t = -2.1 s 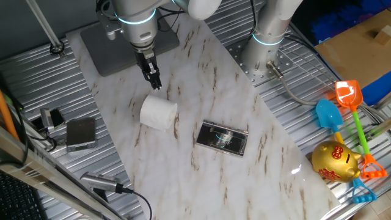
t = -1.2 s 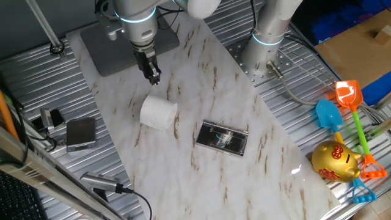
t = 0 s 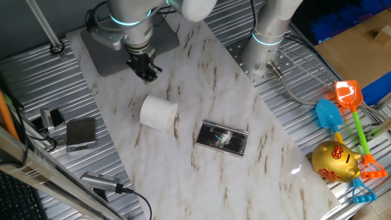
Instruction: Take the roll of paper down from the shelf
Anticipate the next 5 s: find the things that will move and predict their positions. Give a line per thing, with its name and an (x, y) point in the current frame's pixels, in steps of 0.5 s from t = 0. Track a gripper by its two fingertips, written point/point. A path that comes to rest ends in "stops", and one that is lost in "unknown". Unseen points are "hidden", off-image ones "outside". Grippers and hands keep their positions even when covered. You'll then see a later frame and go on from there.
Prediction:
gripper: (148, 83)/(148, 83) (141, 86)/(141, 86) (135, 91)/(135, 91) (136, 96)/(134, 97) (141, 98)/(131, 102) (147, 95)/(128, 109) (147, 97)/(132, 112) (148, 98)/(134, 114) (149, 98)/(134, 113) (151, 99)/(133, 111) (153, 103)/(131, 107)

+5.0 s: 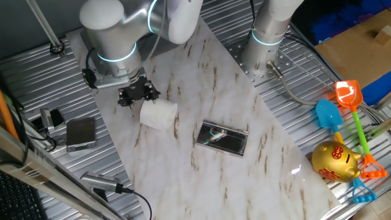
gripper: (153, 103)/(131, 107) (155, 105)/(128, 103) (153, 108)/(130, 99) (152, 110)/(131, 98) (153, 109)/(131, 98) (155, 107)/(132, 98) (156, 106)/(131, 100) (160, 110)/(136, 102) (165, 110)/(140, 102) (167, 110)/(142, 102) (169, 110)/(145, 101)

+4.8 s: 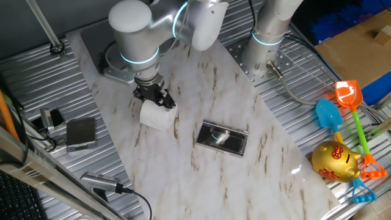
gripper: (168, 109)/(144, 101) (170, 110)/(146, 102) (170, 111)/(146, 103) (170, 111)/(146, 103) (170, 111)/(147, 103) (170, 111)/(147, 103) (170, 107)/(146, 99) (162, 105)/(138, 98) (155, 106)/(131, 100) (153, 108)/(135, 102) (153, 105)/(140, 101)

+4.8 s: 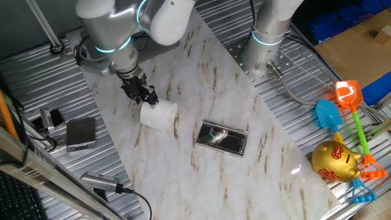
gripper: (154, 106)/(138, 102) (152, 104)/(139, 100) (151, 102)/(141, 100) (148, 102)/(144, 101) (148, 103)/(145, 102) (147, 104)/(146, 104) (147, 103)/(146, 103) (148, 103)/(147, 103) (149, 103)/(148, 103) (150, 103)/(149, 103) (153, 105)/(152, 105)

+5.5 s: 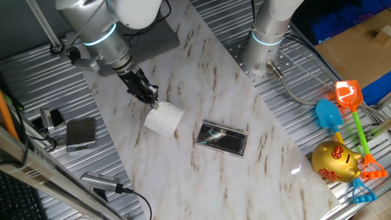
white paper roll: (164, 119) (169, 120) (173, 122) (177, 123) (180, 123) (181, 123) (181, 123) (181, 123) (181, 123) (183, 125) (185, 126)
gripper: (156, 107)/(155, 107) (158, 108)/(157, 108) (163, 108)/(162, 108) (168, 111)/(168, 111) (173, 112)/(172, 112) stops

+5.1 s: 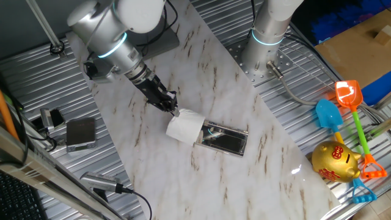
white paper roll: (186, 126) (190, 127) (193, 127) (196, 128) (199, 129) stops
gripper: (178, 115)/(177, 115) (182, 115)/(181, 115) (187, 115)/(186, 115) (190, 117)/(189, 117) (193, 118)/(192, 118) stops

